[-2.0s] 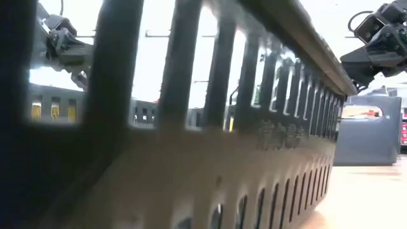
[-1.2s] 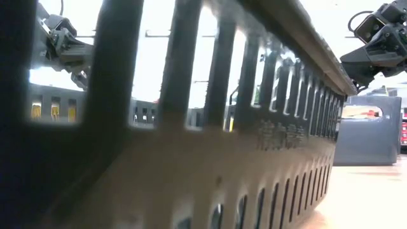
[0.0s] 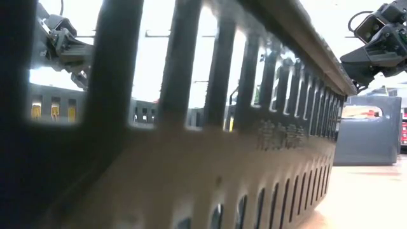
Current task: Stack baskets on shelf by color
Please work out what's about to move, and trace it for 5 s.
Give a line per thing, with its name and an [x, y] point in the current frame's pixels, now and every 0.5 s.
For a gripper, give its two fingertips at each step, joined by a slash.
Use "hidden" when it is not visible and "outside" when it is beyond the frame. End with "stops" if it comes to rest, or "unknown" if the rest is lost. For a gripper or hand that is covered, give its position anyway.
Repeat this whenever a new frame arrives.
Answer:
robot's left gripper: [107, 57]/[106, 55] [105, 55]/[104, 52] outside [36, 37]/[36, 37] outside outside outside outside outside outside outside

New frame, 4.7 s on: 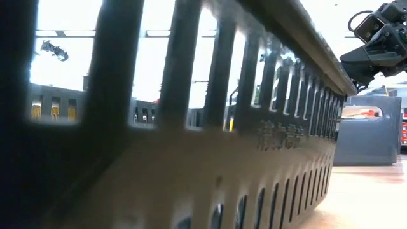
yellow slotted basket: hidden hidden hidden hidden hidden hidden hidden hidden [51, 51] [50, 78] [50, 106]
robot's left gripper: outside outside outside outside outside outside outside [8, 72]/[8, 72] [79, 71]/[79, 71] [92, 88]/[92, 88] [95, 87]/[95, 87]

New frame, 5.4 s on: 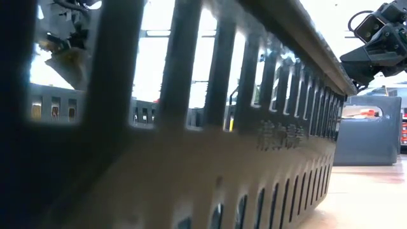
black slotted basket: [169, 121] [169, 121] [171, 121] [178, 121] [178, 121] [178, 121] [183, 121] stops
yellow slotted basket: [213, 125] [213, 125] [213, 125] [213, 125] [213, 125] [213, 125] [210, 124] [191, 108] [148, 81] [96, 69] [64, 62]
robot's left gripper: [93, 99]/[89, 99] [120, 86]/[109, 84] [106, 114]/[99, 115] [149, 104]/[143, 105] [177, 111]/[156, 121] [176, 129]/[156, 136] [170, 144]/[165, 145] [170, 120]/[169, 120] [136, 82]/[136, 82] [66, 63]/[66, 63] outside
robot's right gripper: [339, 60]/[331, 70] [338, 57]/[330, 67] [338, 56]/[330, 66] [338, 54]/[329, 64] [337, 54]/[329, 64] [337, 52]/[329, 62] [336, 48]/[328, 59] stops

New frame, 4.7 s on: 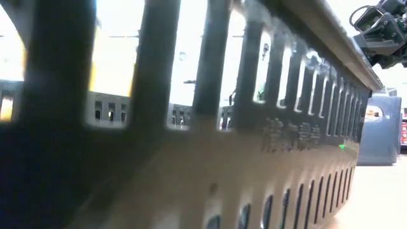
yellow slotted basket: [75, 66] [57, 60] [47, 65] [50, 96] [50, 123] stops
robot's left gripper: [39, 56]/[39, 56] outside outside [24, 85]/outside [50, 87]/[16, 79] [91, 51]/[52, 37] [81, 65]/[32, 51] [76, 90]/[16, 84] [82, 136]/[23, 143] [68, 141]/[66, 141] [90, 40]/[90, 40]

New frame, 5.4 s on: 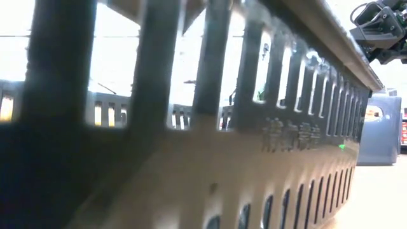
black slotted basket: [183, 121] [183, 121] [183, 121] [177, 121] [172, 121] [168, 121] [164, 121] [179, 129] [193, 136] [199, 139] [199, 139]
black slotted basket: [156, 5] [169, 10] [172, 22] [166, 65] [169, 81] [169, 94] [169, 107] [181, 118] [194, 130] [199, 134] [199, 134]
robot's left gripper: outside outside outside outside outside outside outside [96, 130]/[39, 135] [162, 142]/[159, 143] [184, 121]/[184, 119] [170, 68]/[166, 62]

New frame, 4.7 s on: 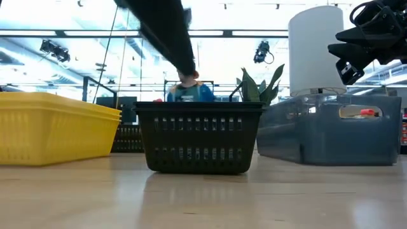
black slotted basket: [143, 137] [143, 137] [143, 137] [143, 137] [143, 137] [145, 133] [148, 127] [170, 93] [194, 52] [211, 33] [205, 48]
robot's left gripper: [189, 76]/[186, 63] [156, 92]/[154, 91] [150, 112]/[150, 114] [149, 121]/[149, 122] [146, 132]/[144, 133] [144, 139]/[143, 139] [150, 122]/[150, 122] [154, 94]/[154, 94] [156, 64]/[156, 64] [168, 38]/[168, 38] [165, 78]/[165, 78]
robot's right gripper: [334, 38]/[326, 49] [334, 35]/[325, 46] [334, 33]/[325, 44] [334, 33]/[325, 44] [334, 30]/[325, 42] [334, 28]/[325, 40] [334, 27]/[325, 38] [334, 25]/[325, 37] [334, 23]/[325, 35] stops

